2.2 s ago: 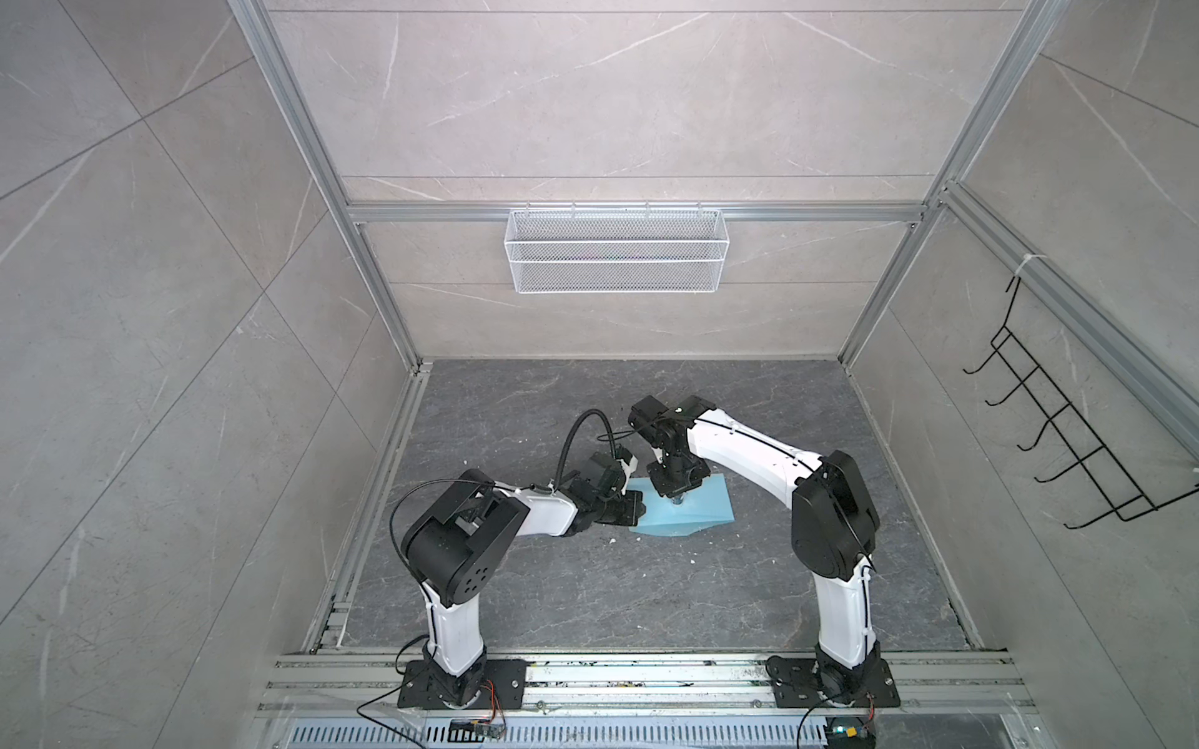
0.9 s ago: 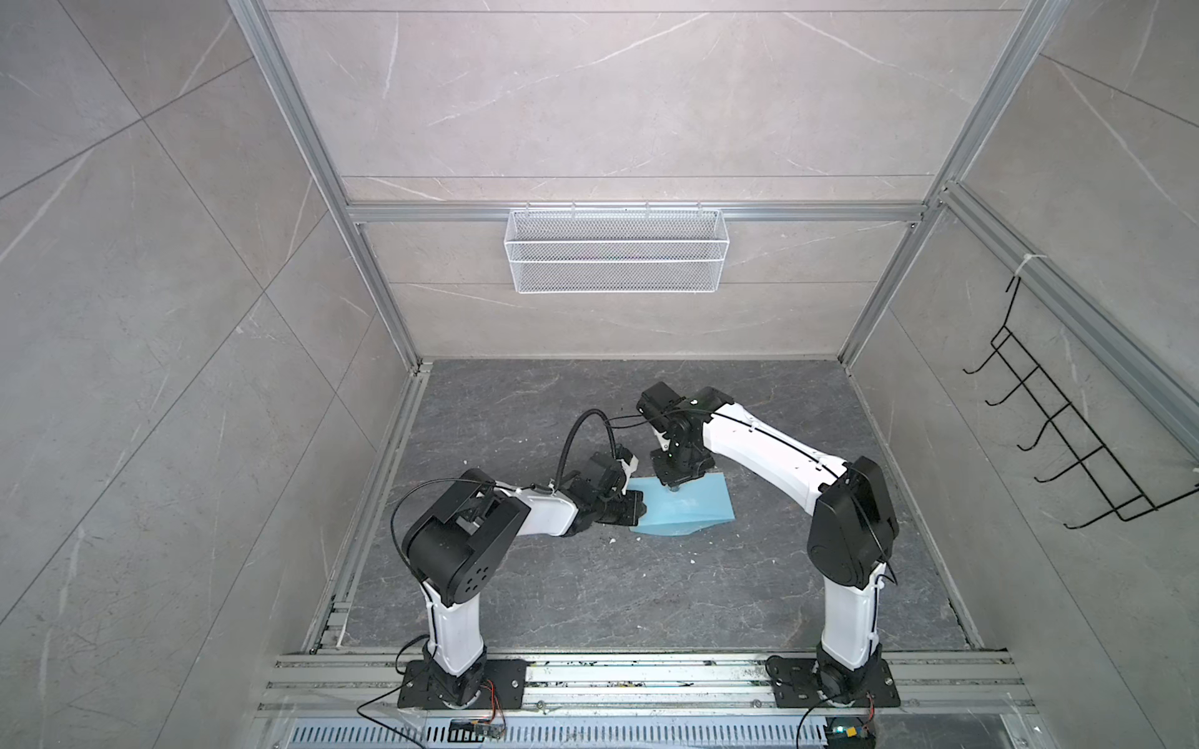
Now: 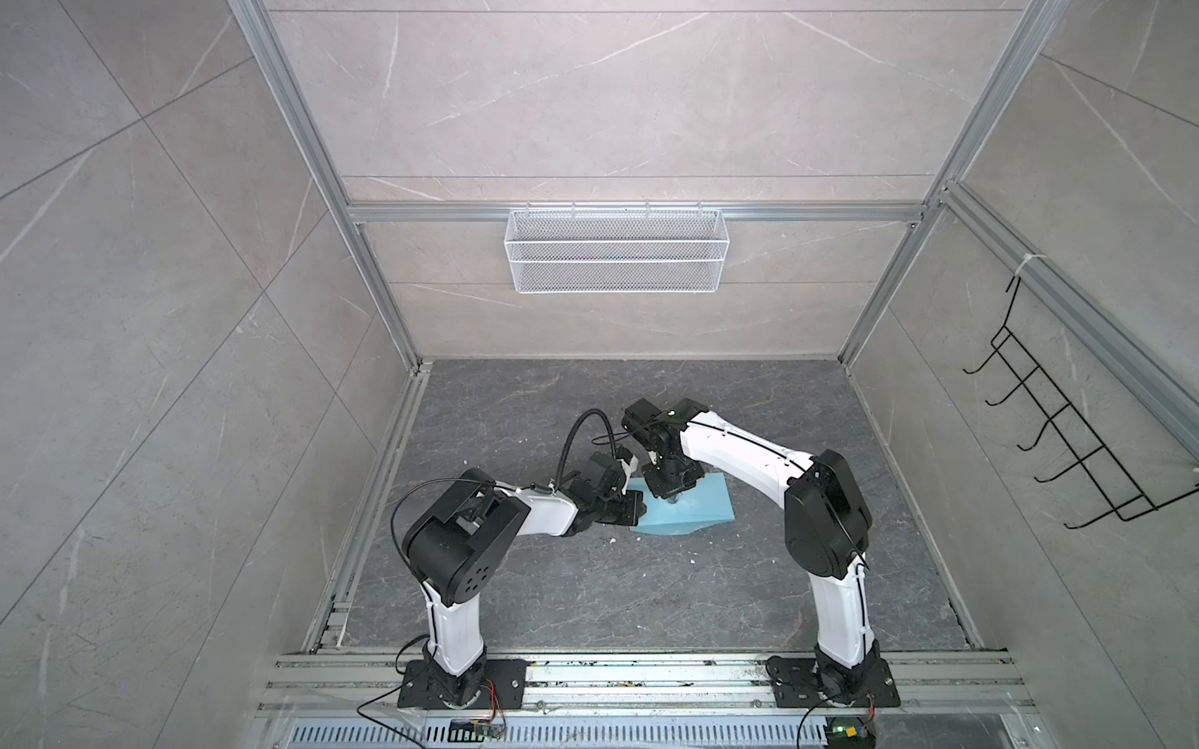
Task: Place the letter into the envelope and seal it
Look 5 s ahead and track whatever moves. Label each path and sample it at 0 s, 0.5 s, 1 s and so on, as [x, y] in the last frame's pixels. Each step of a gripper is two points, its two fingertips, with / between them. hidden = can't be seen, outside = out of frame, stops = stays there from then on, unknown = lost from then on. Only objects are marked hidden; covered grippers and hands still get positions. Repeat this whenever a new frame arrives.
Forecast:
glue stick: [671, 492] [684, 491] [704, 487] [714, 455] [689, 457] [682, 472] [672, 485] [669, 493] stops
left gripper: [644, 513]/[644, 506] [644, 513]/[644, 506] [644, 513]/[644, 506] [644, 513]/[644, 506] [644, 485]/[644, 477] [641, 494]/[641, 487] [641, 506]/[641, 498] stops
right gripper: [678, 492]/[663, 494] [691, 491]/[676, 493] [712, 487]/[697, 487] [716, 461]/[714, 449] [695, 463]/[693, 451] [686, 476]/[682, 466] [678, 488]/[666, 482] [677, 493]/[662, 493] stops

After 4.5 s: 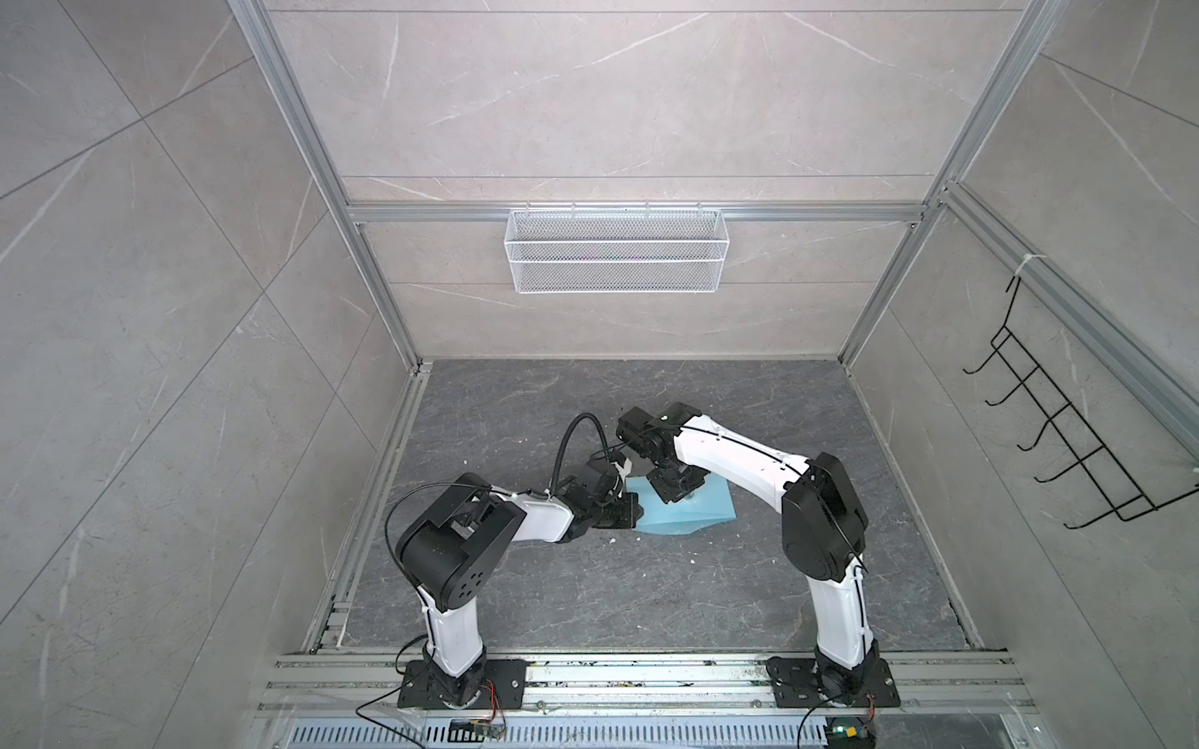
glue stick: [676, 494] [670, 498] [666, 498] [671, 490] [677, 471] [673, 450] [674, 435] [670, 439] stops
left gripper: [643, 515]/[643, 507] [642, 515]/[642, 507] [641, 515]/[641, 507] [642, 513]/[642, 506] [651, 489]/[651, 480] [644, 478]/[641, 466] [636, 456]/[623, 438] [651, 450]/[639, 428] [667, 455]/[659, 431] stops
right gripper: [684, 494]/[669, 498] [677, 498]/[662, 502] [674, 498]/[659, 503] [679, 492]/[664, 494] [680, 479]/[673, 468] [675, 461]/[679, 448] [678, 449]/[685, 439] [675, 454]/[683, 444] stops

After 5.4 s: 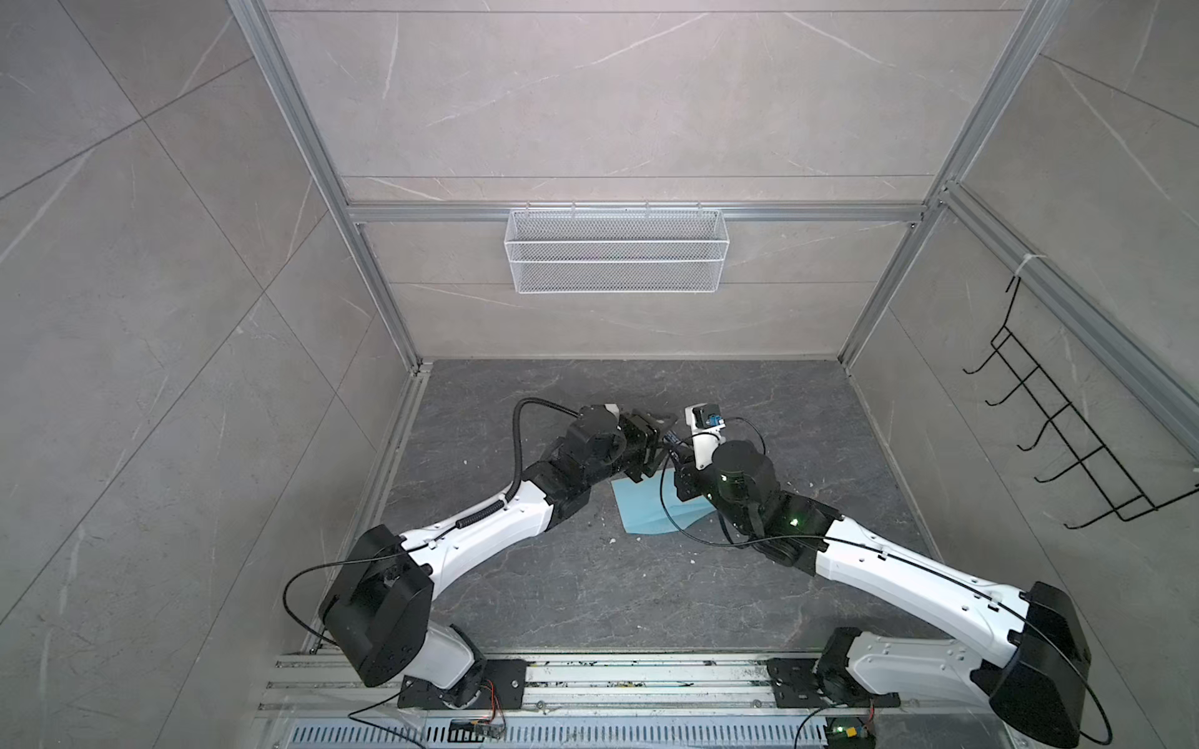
glue stick: [667, 442] [670, 438] [674, 436] [645, 442] [636, 470] [639, 472] [640, 478] [639, 481] [634, 475] stops
left gripper: [669, 448]/[663, 427] [670, 445]/[667, 427] [672, 445]/[673, 428] [652, 449]/[638, 439] [647, 474]/[630, 465] [639, 483]/[629, 468] [642, 488]/[632, 473] [642, 490]/[632, 476] [636, 484]/[627, 471] stops
right gripper: [673, 459]/[682, 449] [674, 459]/[685, 449] [676, 459]/[692, 449] [696, 478]/[695, 462] [709, 504]/[704, 485] [698, 516]/[690, 497] [684, 507]/[675, 487] [680, 505]/[670, 484] [690, 522]/[684, 506] [677, 525]/[672, 513] [679, 527]/[676, 517]

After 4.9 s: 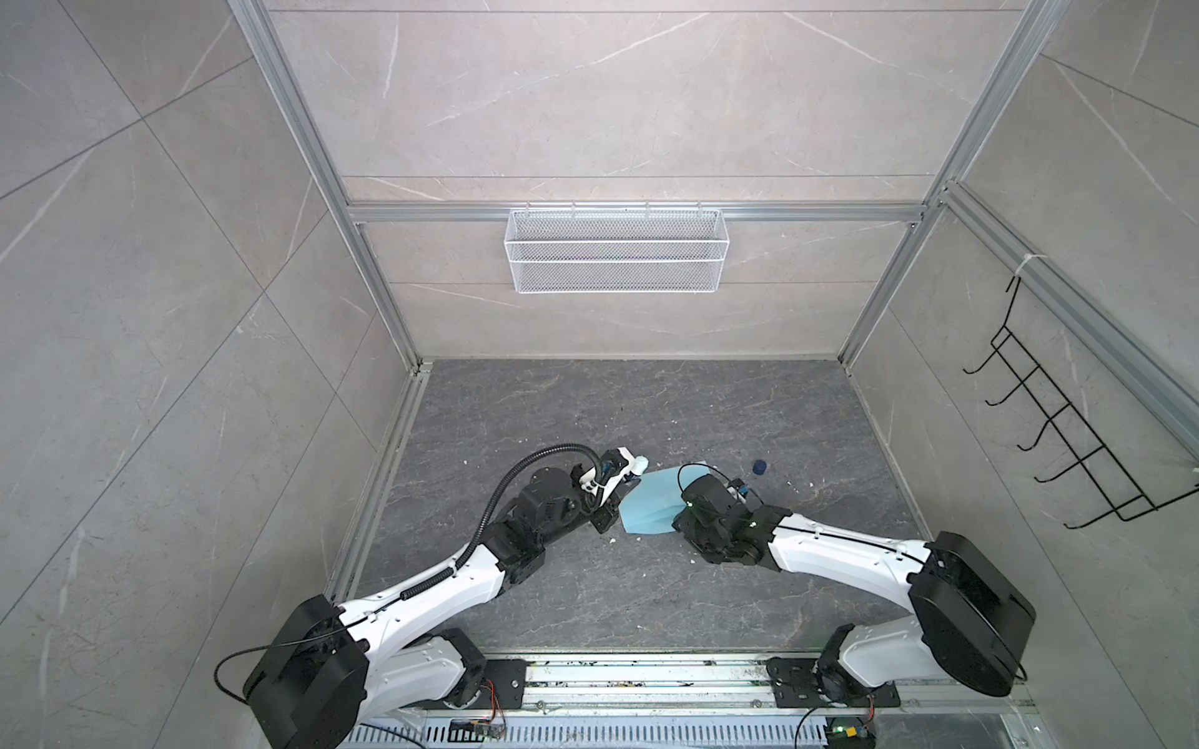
light blue envelope: [669, 500] [666, 501] [658, 505] [654, 510] [651, 519] stops
glue stick: [629, 474] [628, 474] [625, 474] [620, 474] [614, 475] [614, 480] [615, 491] [616, 503] stops
left gripper: [633, 483]/[622, 470] [632, 483]/[621, 470] [629, 483]/[618, 470] [625, 483]/[612, 470] [621, 485]/[606, 473] [623, 488]/[607, 478] [625, 498]/[608, 490] [625, 509]/[609, 502] stops
right gripper: [678, 528]/[674, 517] [681, 525]/[678, 517] [685, 520]/[683, 512] [686, 511]/[683, 505] [678, 494]/[673, 489] [693, 489]/[690, 482] [694, 498]/[692, 491] [691, 510]/[689, 504] [676, 515]/[673, 511] [655, 516]/[651, 512] [646, 517]/[642, 512]

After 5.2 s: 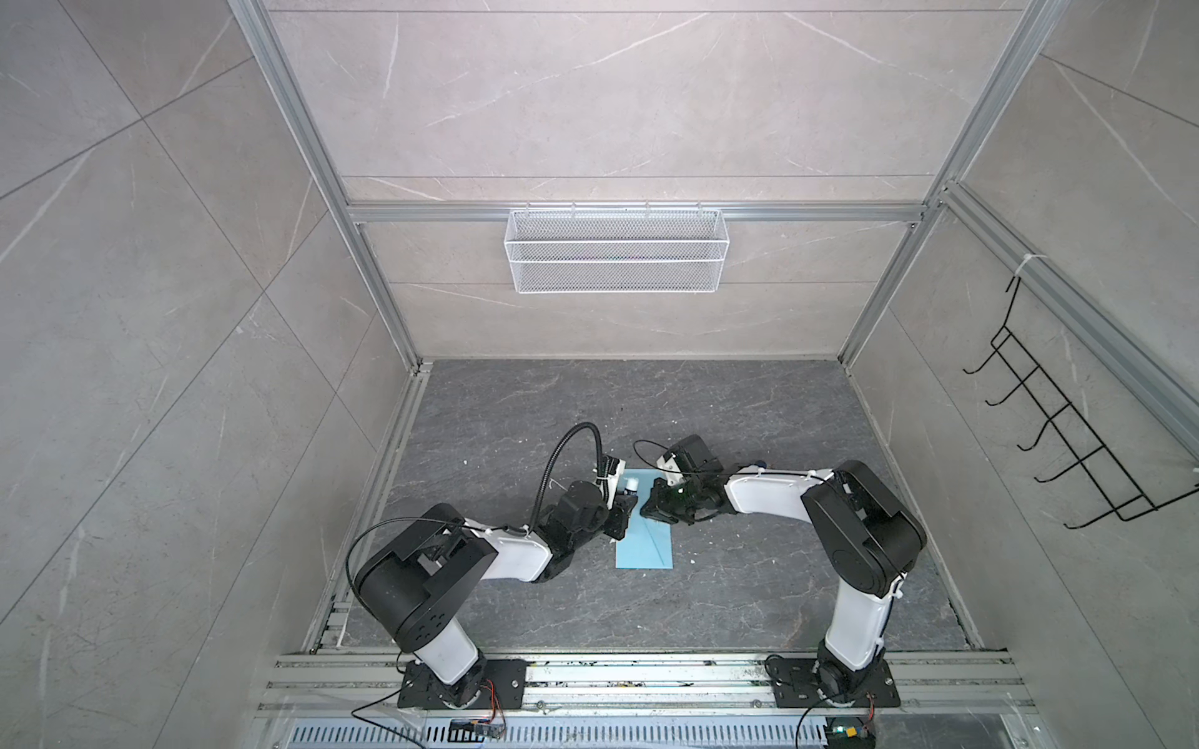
right gripper: [644, 517]/[641, 511] [644, 517]/[641, 511] [648, 524]/[644, 518] [649, 521]/[645, 516] [649, 518]/[646, 512] [651, 512]/[648, 506] [661, 488]/[657, 483] [667, 436]/[665, 431] [683, 462]/[681, 455] [674, 480]/[664, 463] [647, 489]/[638, 469]

